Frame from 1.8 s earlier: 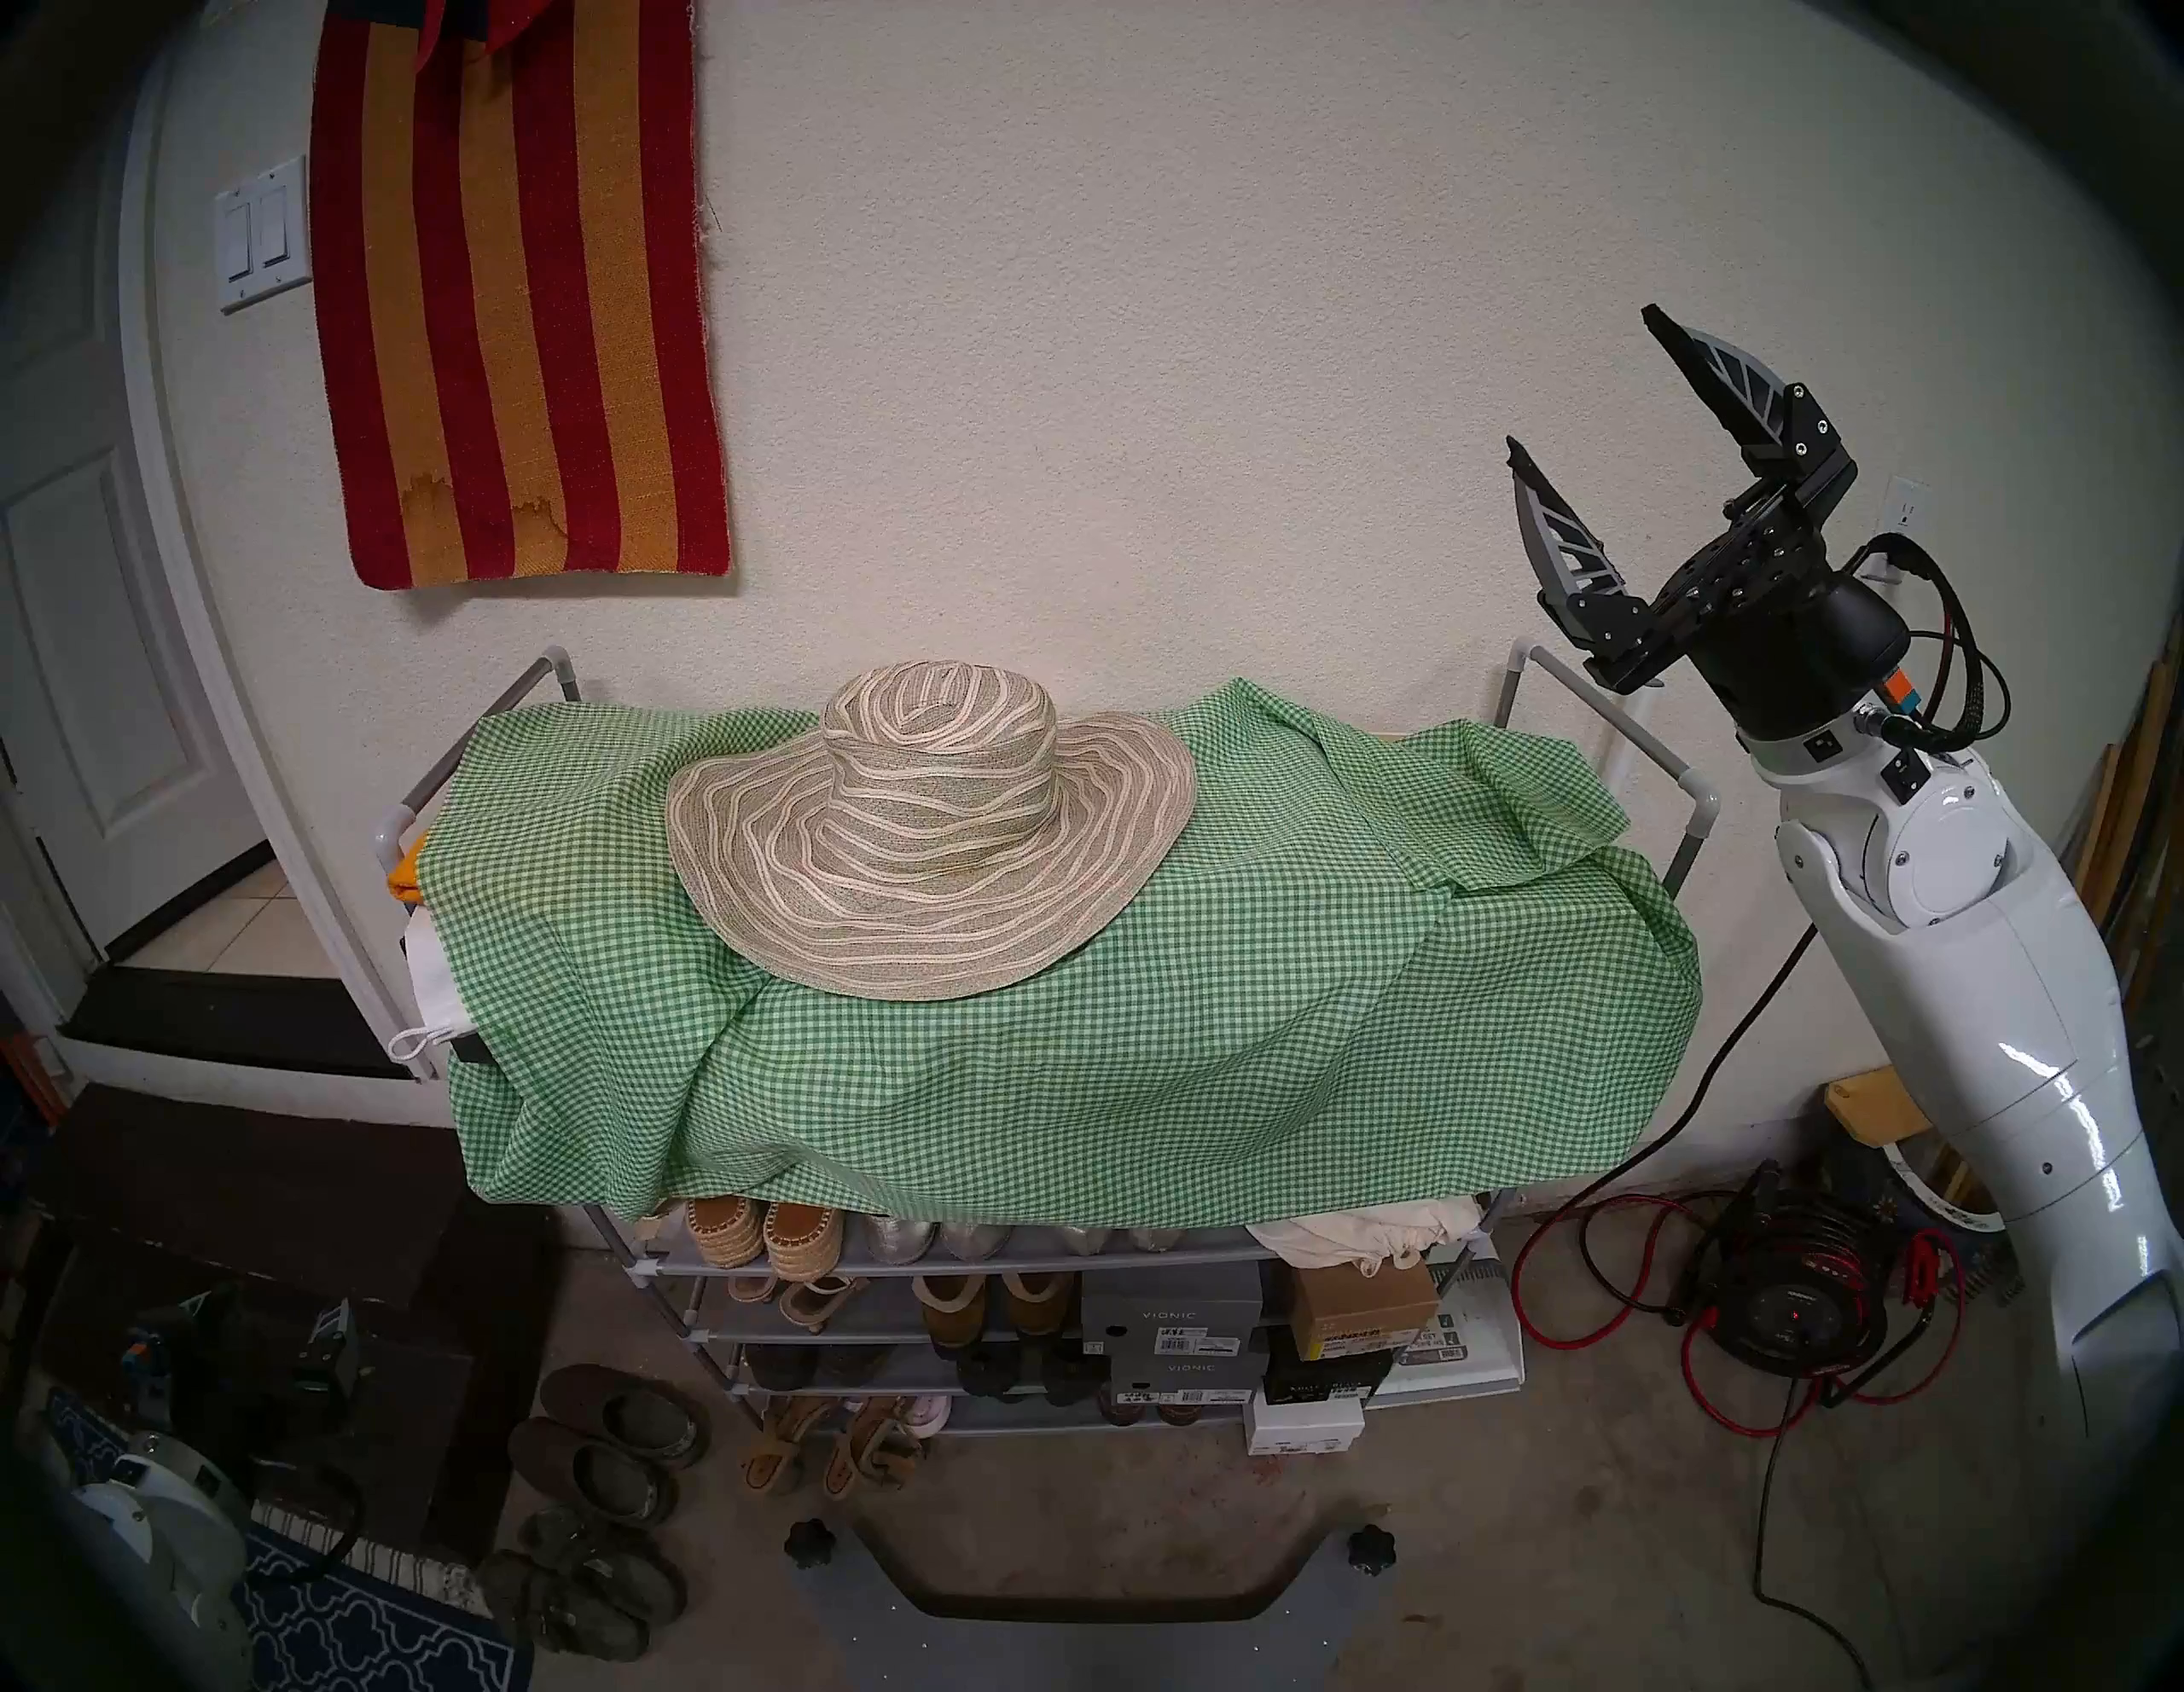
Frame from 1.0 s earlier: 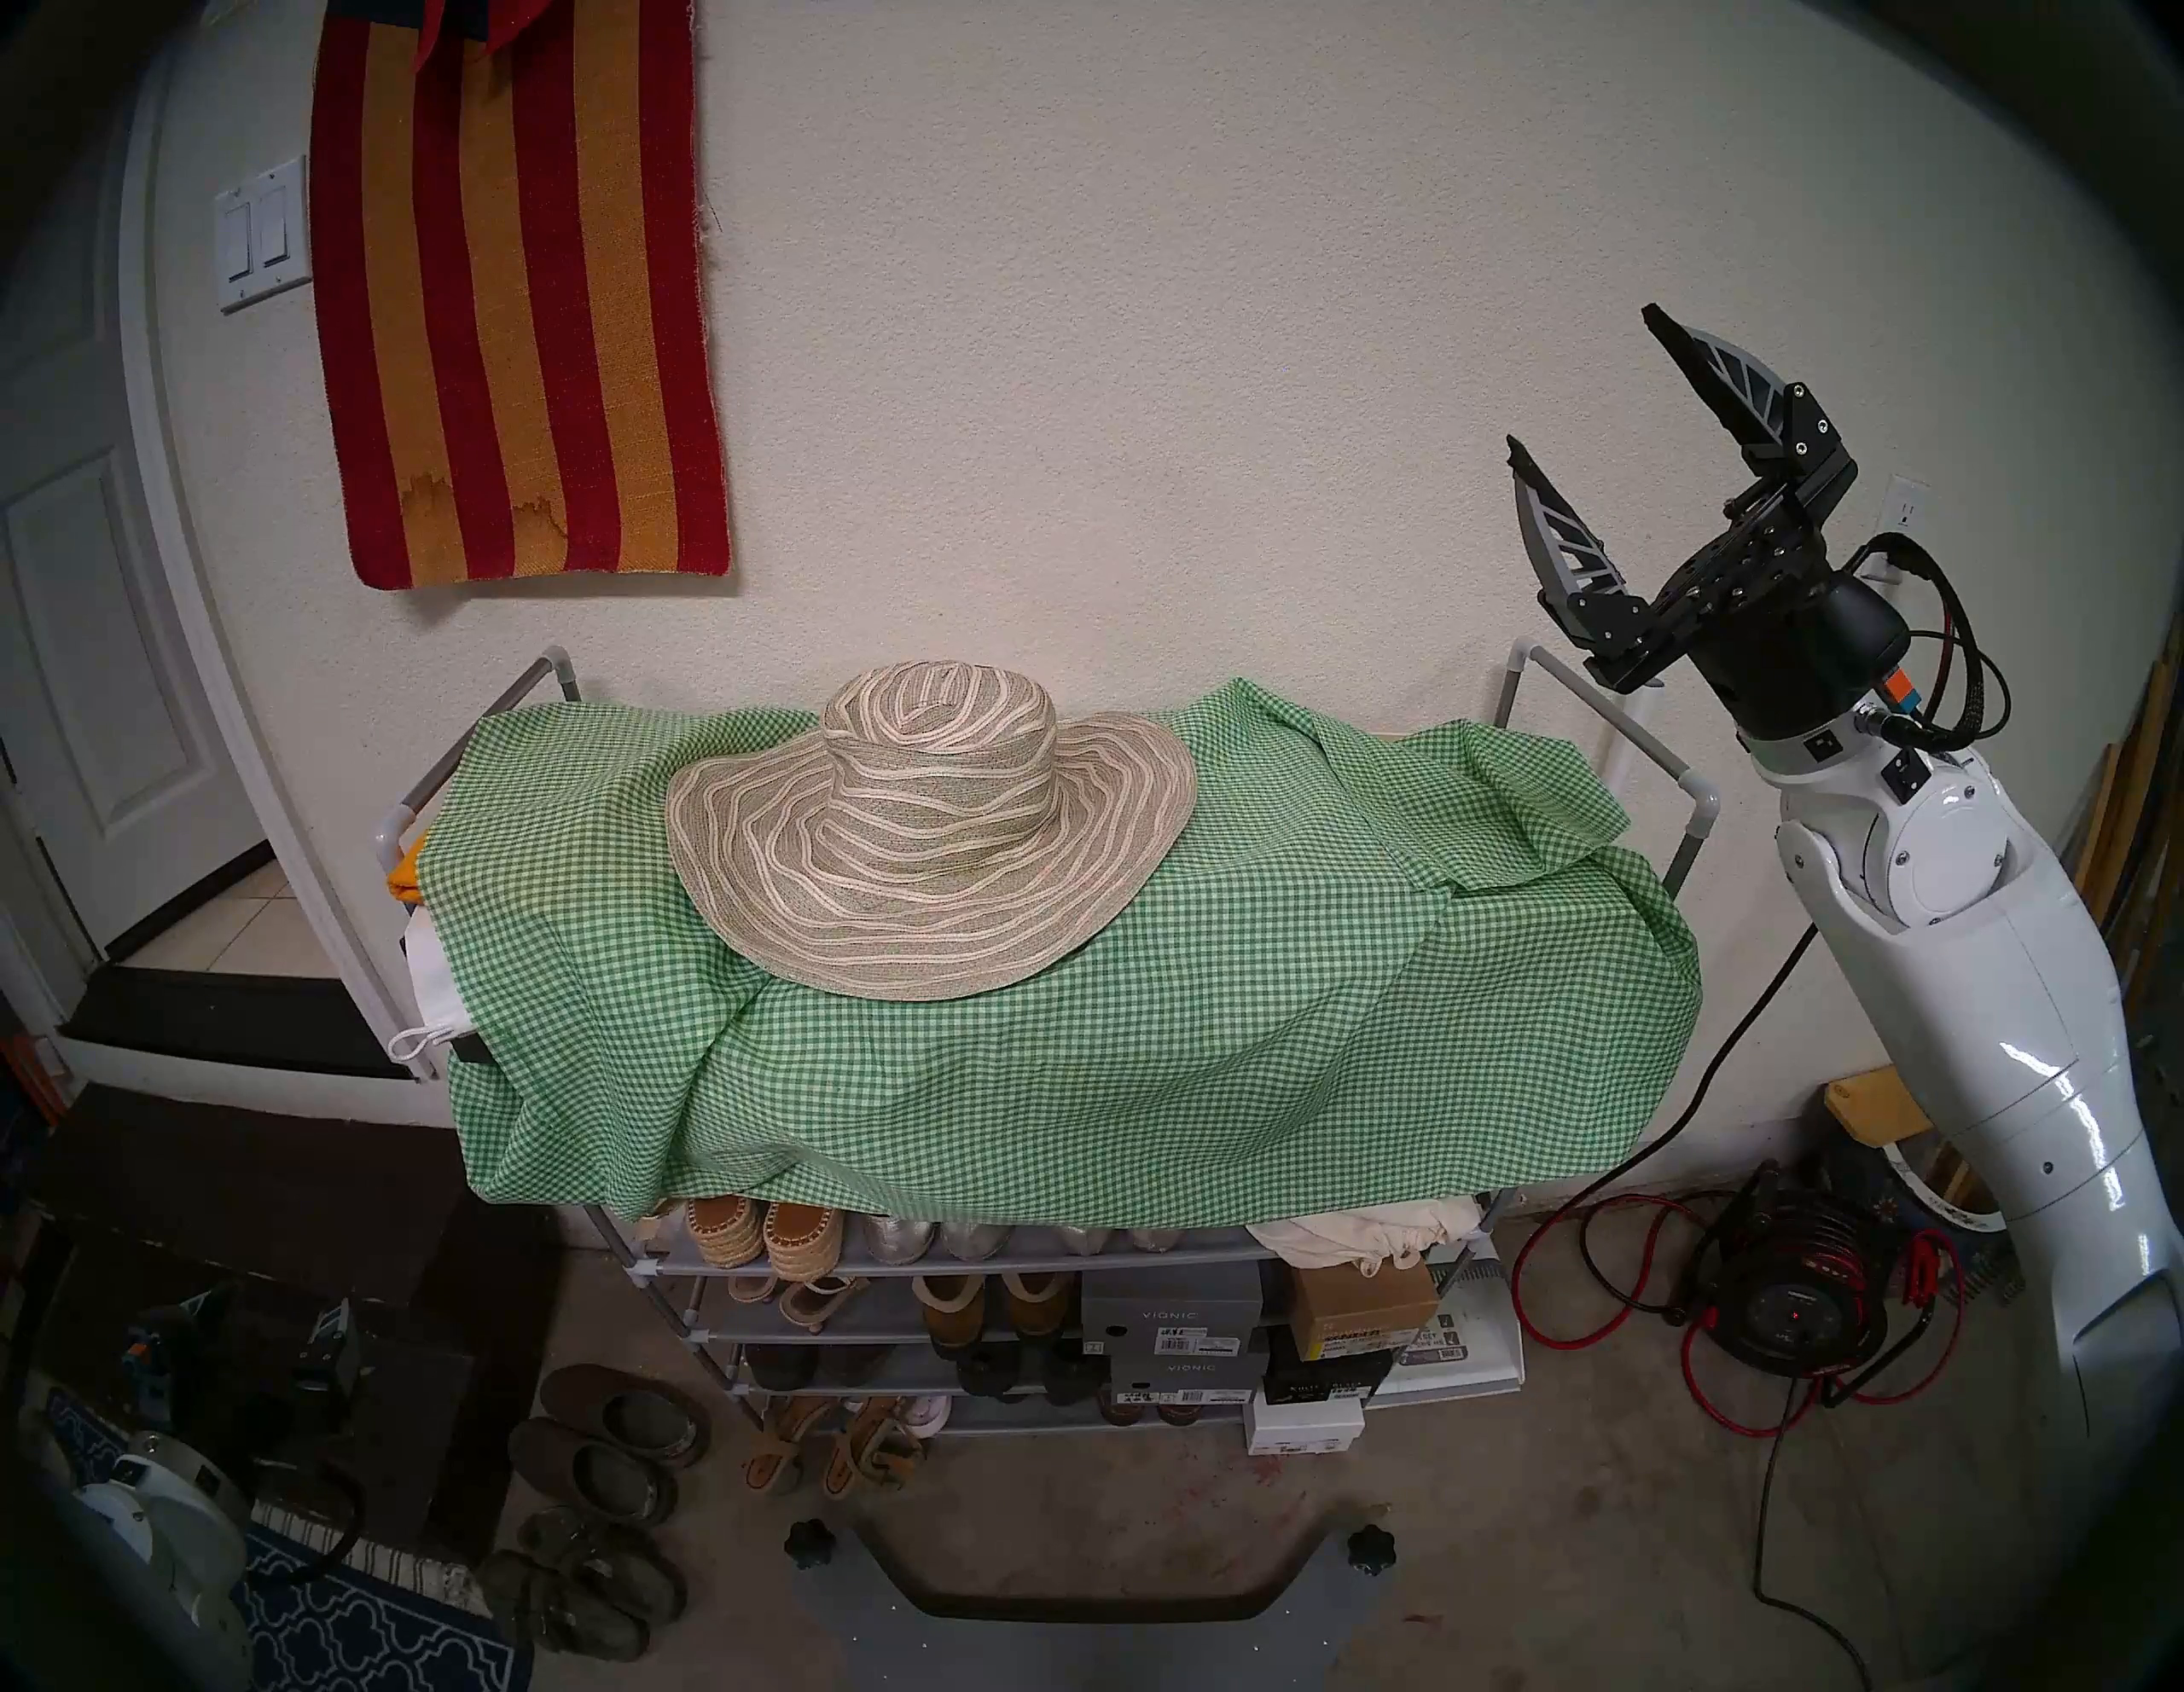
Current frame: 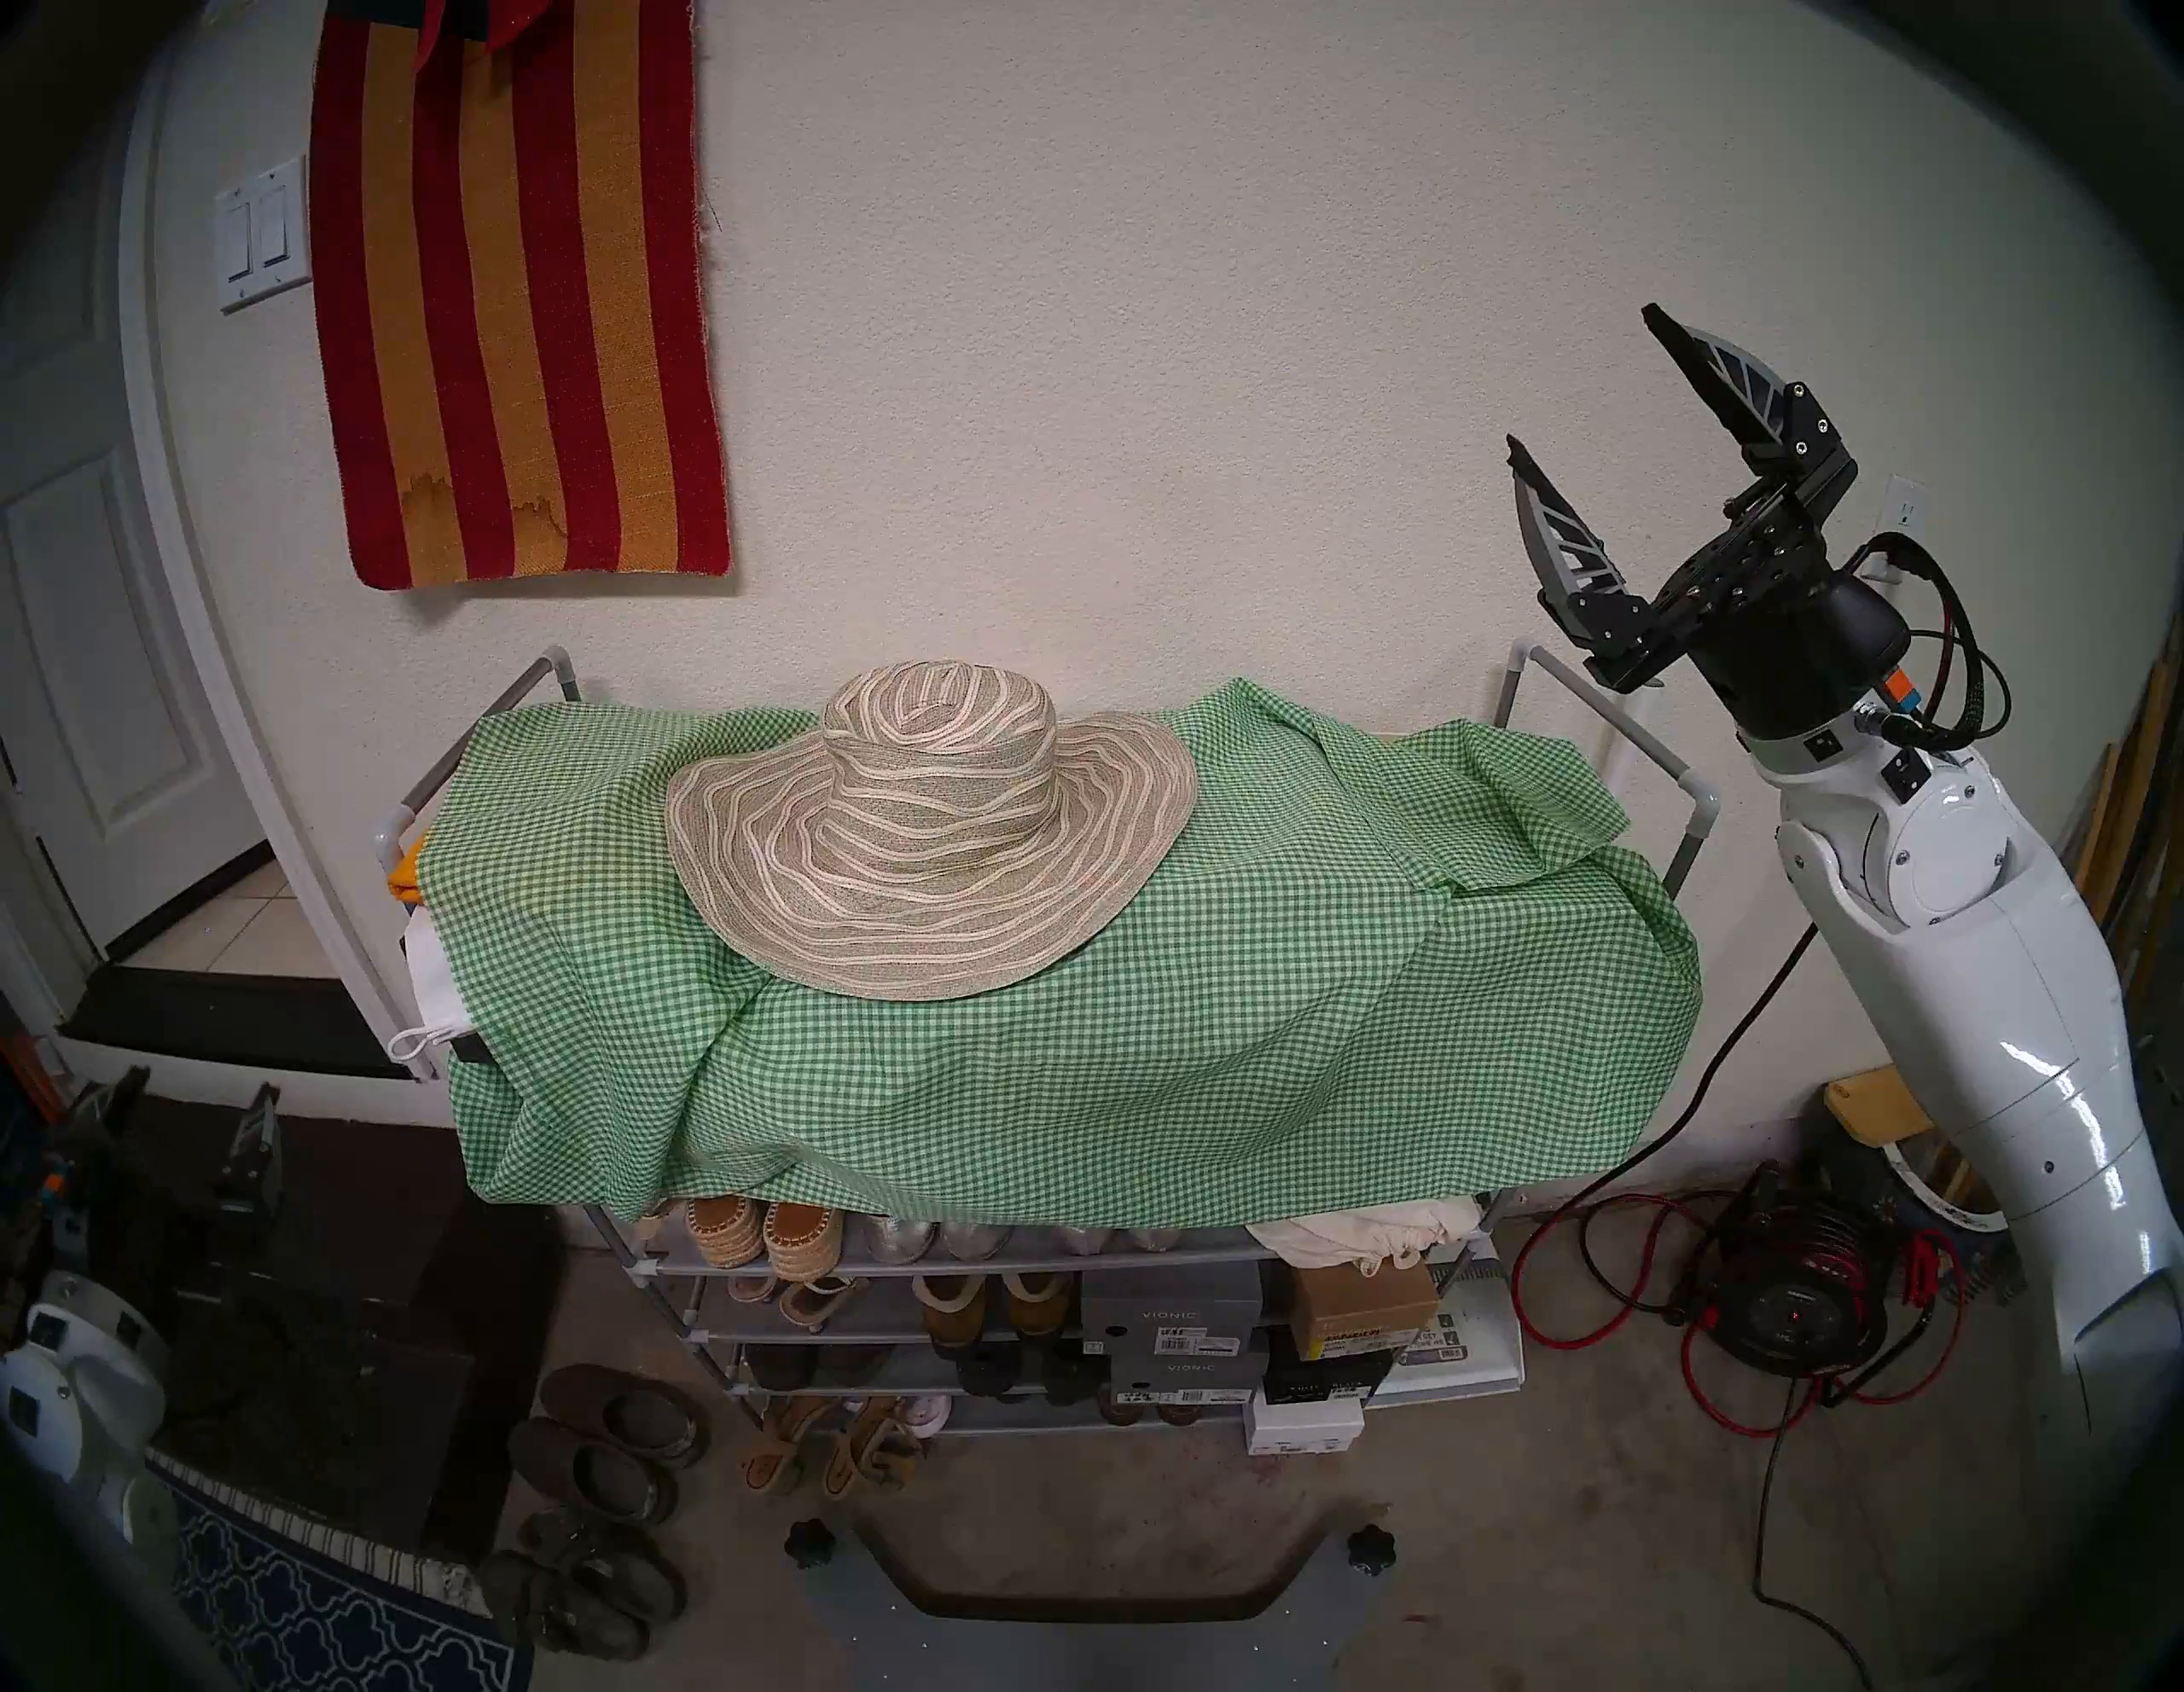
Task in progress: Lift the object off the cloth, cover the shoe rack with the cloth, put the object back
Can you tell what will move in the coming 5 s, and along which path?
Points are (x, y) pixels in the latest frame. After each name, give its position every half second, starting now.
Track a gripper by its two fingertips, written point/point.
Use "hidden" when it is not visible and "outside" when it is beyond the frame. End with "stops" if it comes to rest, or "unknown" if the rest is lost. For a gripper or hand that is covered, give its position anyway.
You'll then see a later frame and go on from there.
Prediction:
robot's left gripper: (164, 1069)/(260, 1085) outside/(142, 808) outside/(173, 612) (201, 535)/(302, 536) (364, 509)/(501, 548) (494, 525)/(629, 565) (623, 576)/(751, 630) (756, 681)/(874, 745) (793, 758)/(909, 822) (796, 790)/(912, 848) (814, 782)/(930, 834)

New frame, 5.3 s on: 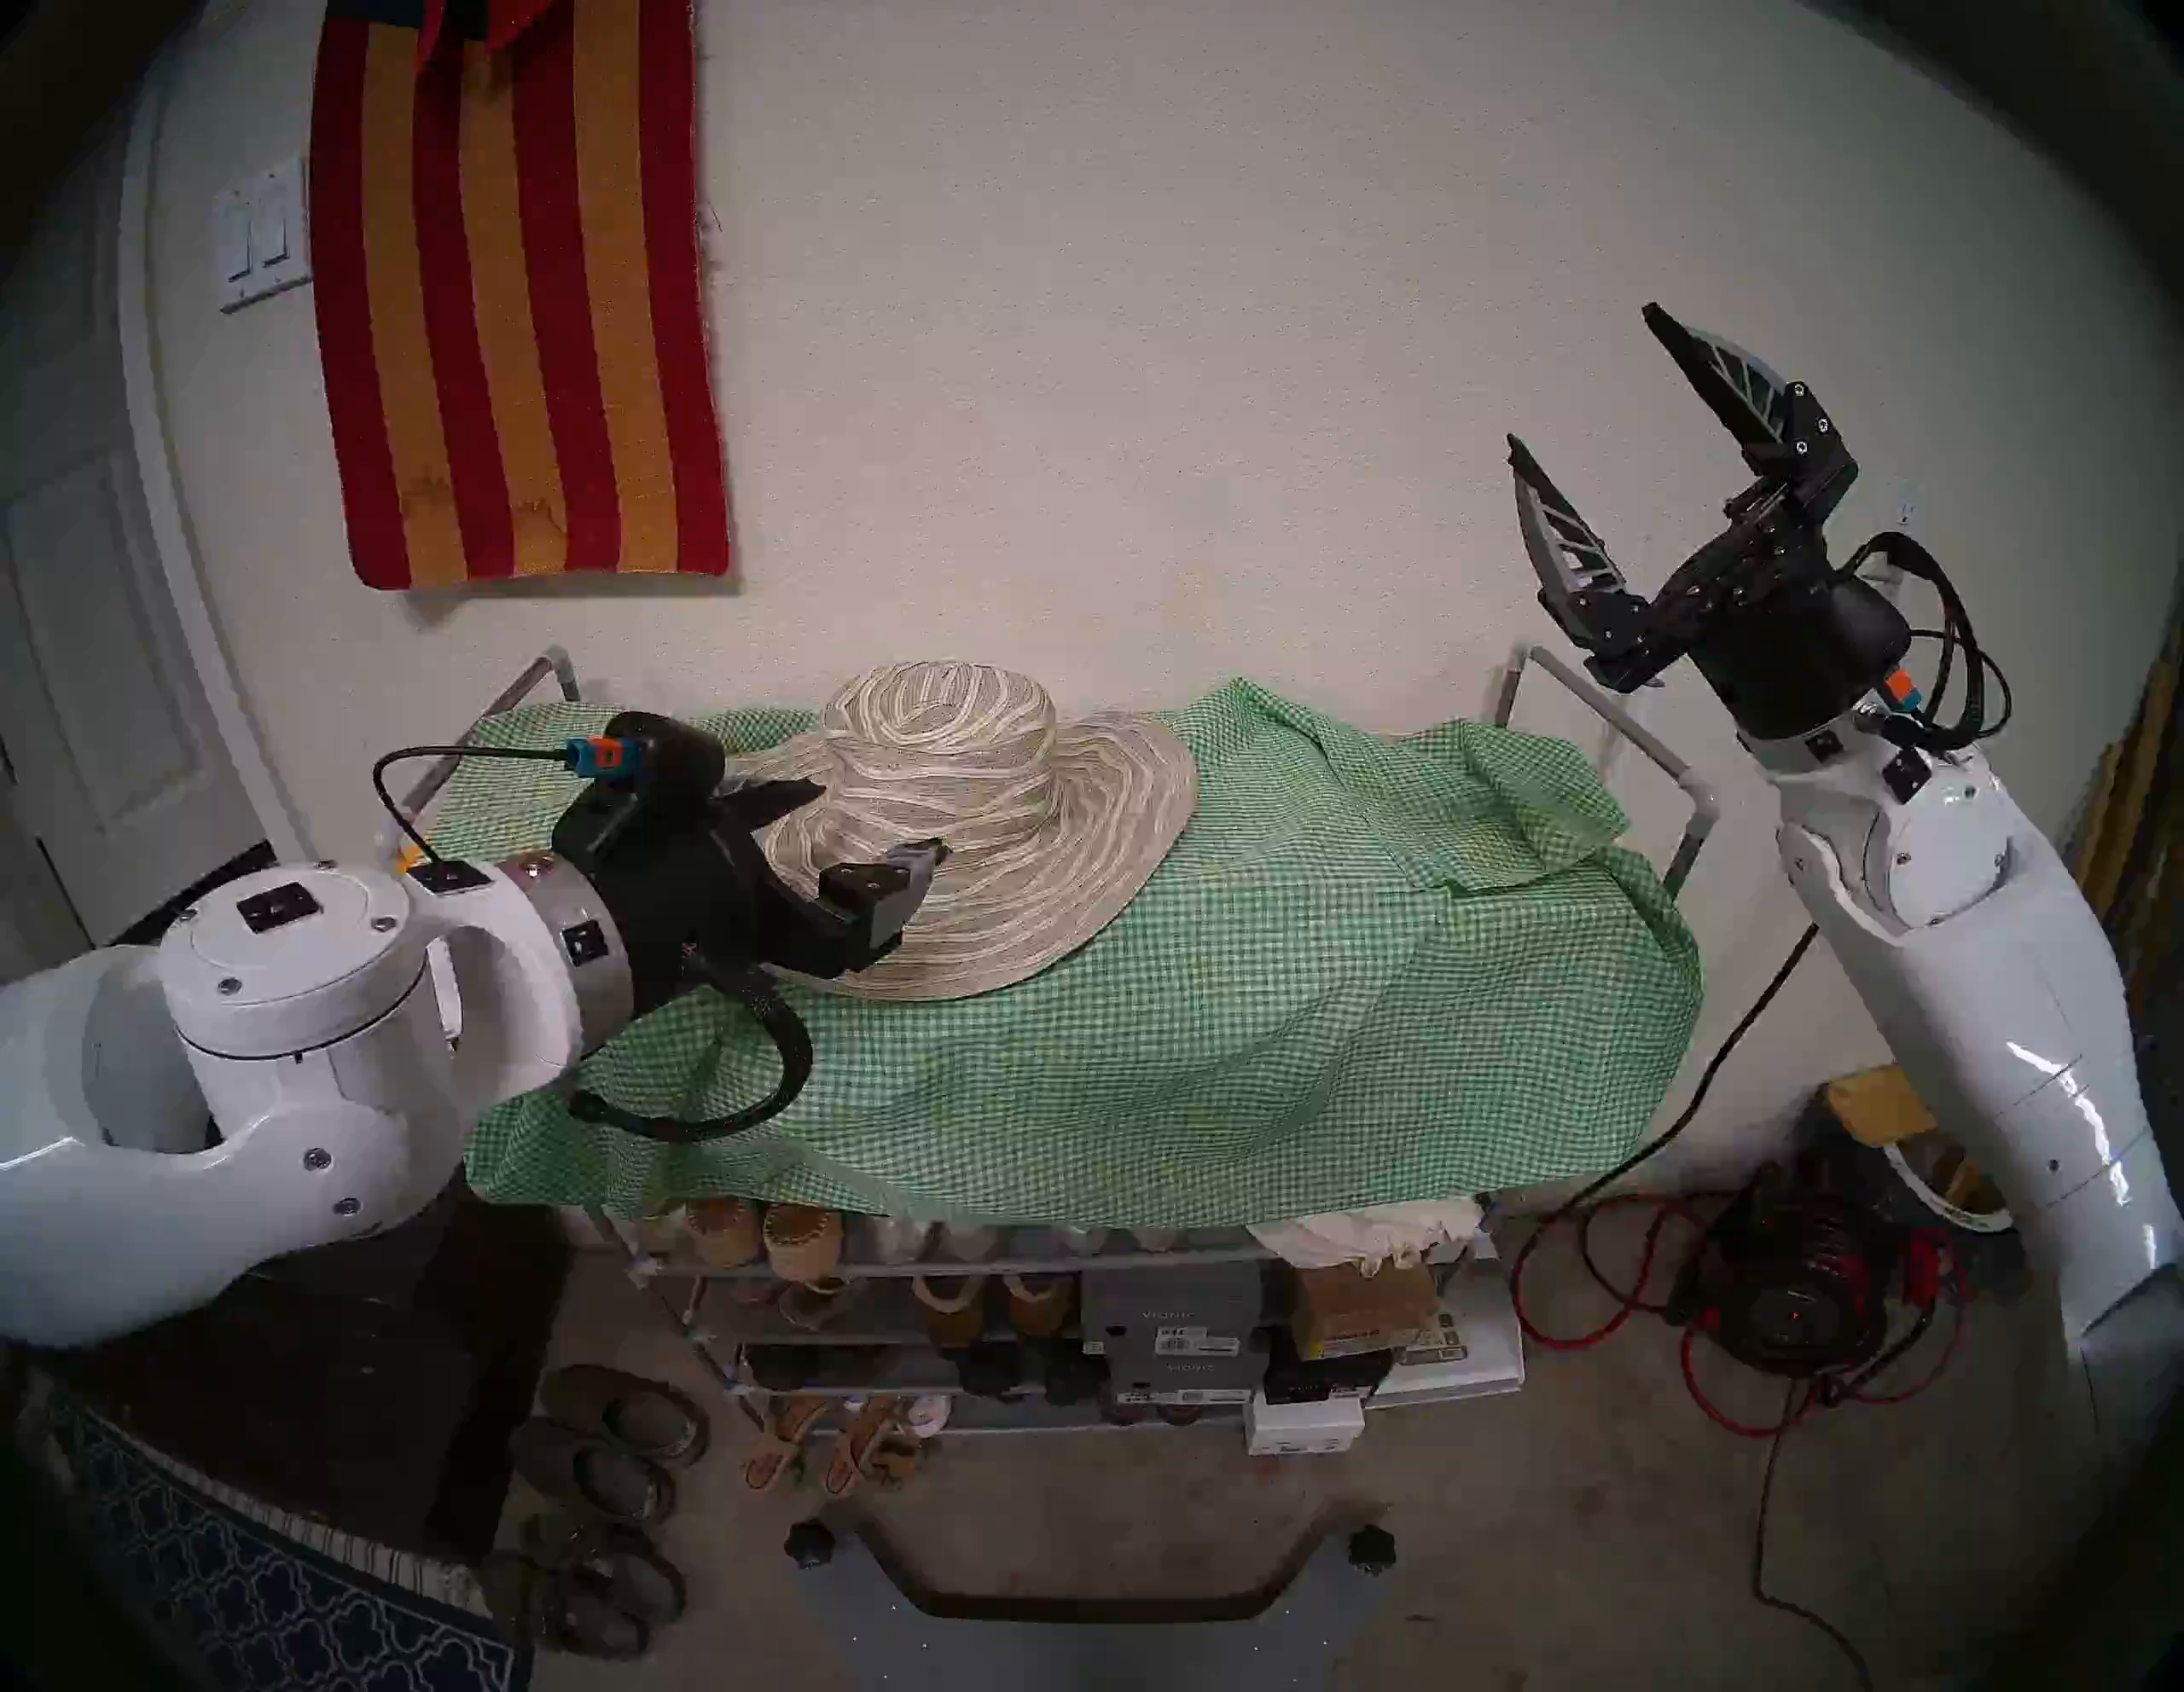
striped beige sun hat: (932, 832) (932, 832) (932, 832) (932, 832) (932, 832) (935, 830) (935, 829) (937, 812) (938, 795) (906, 706) (832, 592)
robot's left gripper: (824, 794)/(937, 845) (835, 806)/(942, 853) (851, 814)/(956, 858) (880, 820)/(984, 860) (907, 799)/(1012, 840) (907, 738)/(1027, 785) (883, 765)/(1002, 814) (877, 737)/(987, 783) (926, 732)/(937, 735) (860, 623)/(871, 625) (725, 502)/(737, 502)

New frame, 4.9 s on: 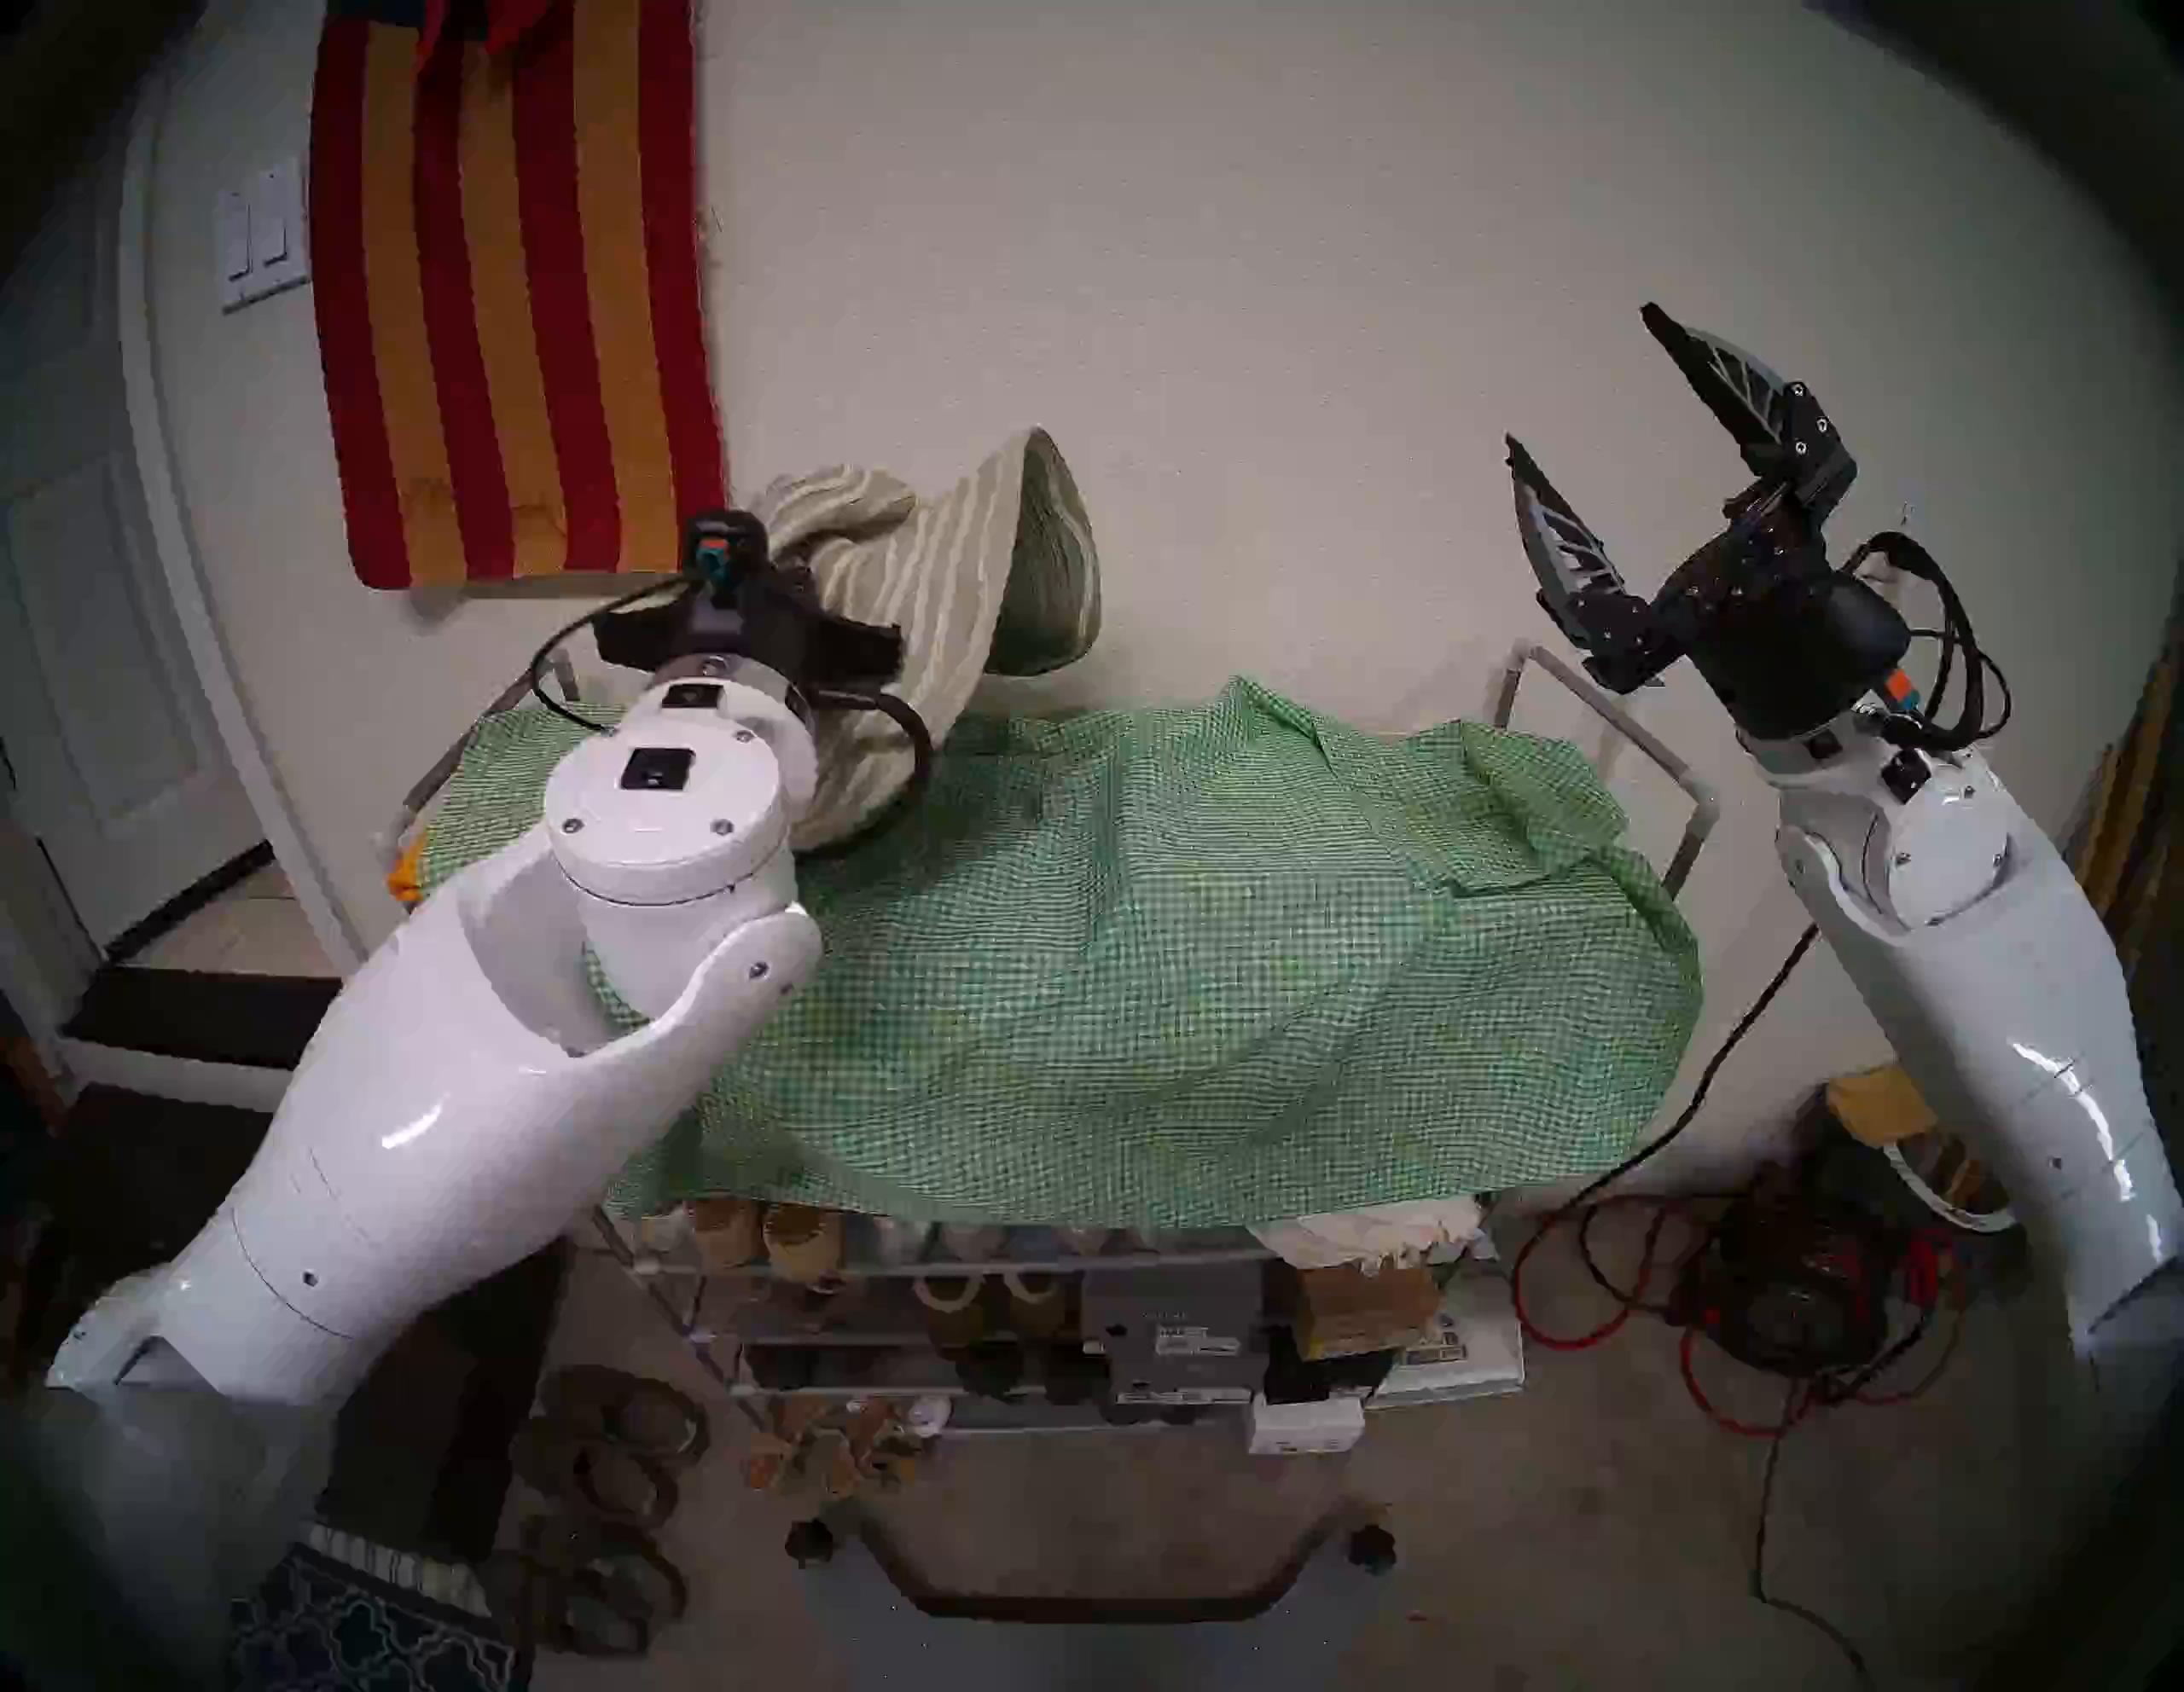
striped beige sun hat: (874, 621) (663, 479) (482, 401) (357, 400) (232, 420) (157, 457) (150, 495) stops
robot's left gripper: (765, 536)/(777, 537) (524, 365)/(536, 362) (337, 302)/(346, 295) outside stops
robot's right gripper: (1660, 319)/(1527, 444) (1660, 318)/(1527, 444) (1660, 319)/(1527, 444) (1660, 319)/(1527, 445) (1660, 319)/(1527, 444) (1660, 319)/(1527, 444) (1660, 319)/(1527, 444) (1660, 319)/(1527, 445) (1440, 451)/(1345, 621) (1370, 590)/(1333, 788) (1383, 761)/(1391, 941)

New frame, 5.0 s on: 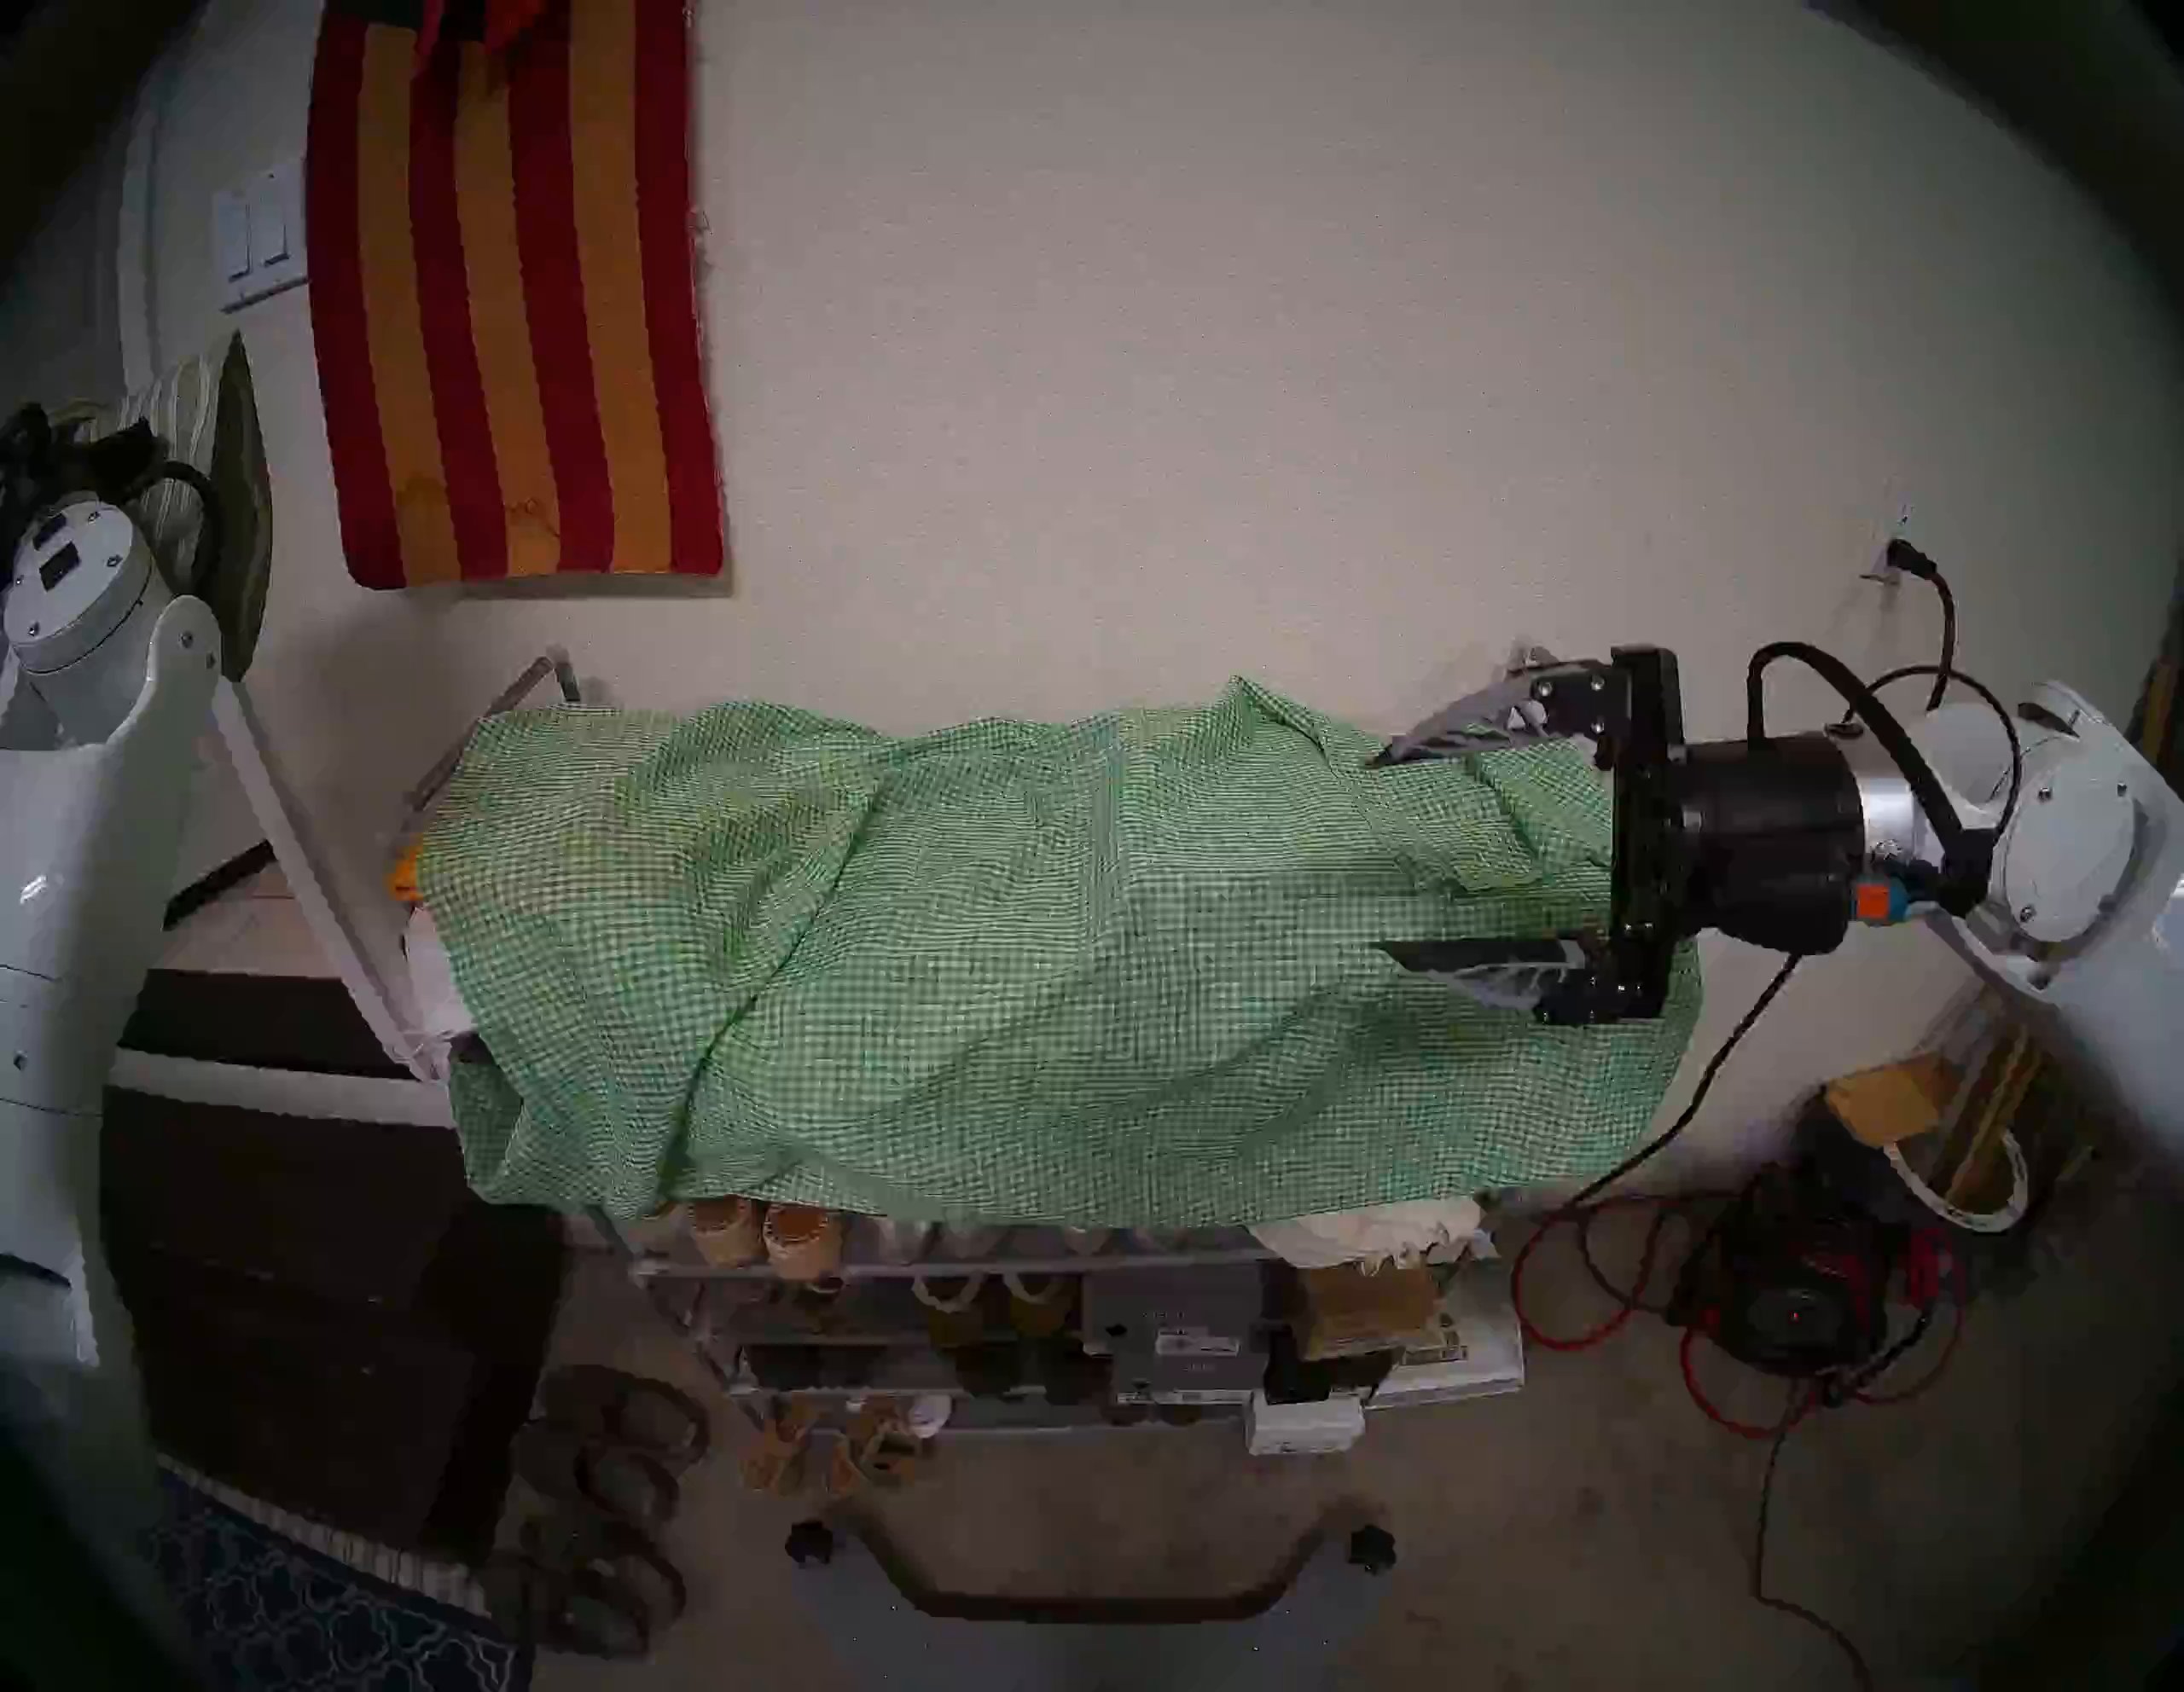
robot's right gripper: (1383, 761)/(1391, 941) (1413, 921)/(1435, 1074) (1439, 844)/(1438, 1013) (1489, 792)/(1468, 959) (1566, 779)/(1535, 926) (1676, 754)/(1627, 891) (1702, 743)/(1636, 894) (1772, 757)/(1688, 929) (1787, 882)/(1748, 1050) (1736, 873)/(1702, 1021) (1668, 836)/(1624, 967)

